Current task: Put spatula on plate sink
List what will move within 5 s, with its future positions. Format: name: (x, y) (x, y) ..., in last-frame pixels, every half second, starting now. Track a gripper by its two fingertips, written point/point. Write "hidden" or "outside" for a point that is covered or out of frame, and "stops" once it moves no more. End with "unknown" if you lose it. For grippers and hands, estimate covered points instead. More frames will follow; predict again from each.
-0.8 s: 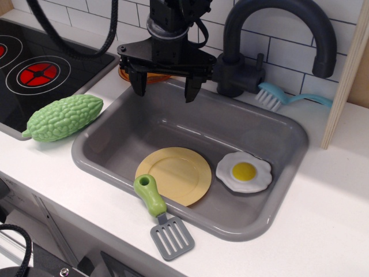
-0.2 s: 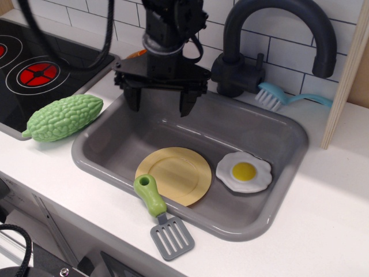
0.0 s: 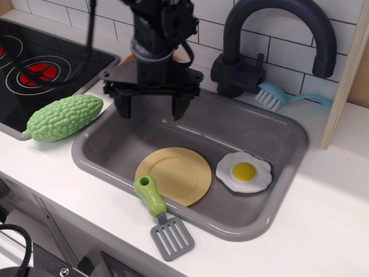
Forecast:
green-handled gray spatula: (163, 219) (163, 219) (163, 219) (163, 218) (163, 217) (172, 188) (174, 164) (171, 153) (164, 159) (160, 158) (160, 158)
black robot gripper: (126, 118)/(176, 120) (113, 149)/(166, 142) (131, 186)/(186, 173) (136, 196)/(179, 183) (141, 207)/(171, 193) (153, 186)/(177, 173) (154, 164)/(176, 151) (151, 153)/(171, 140) (149, 160)/(173, 145) (137, 149)/(171, 130) (118, 126)/(159, 106)

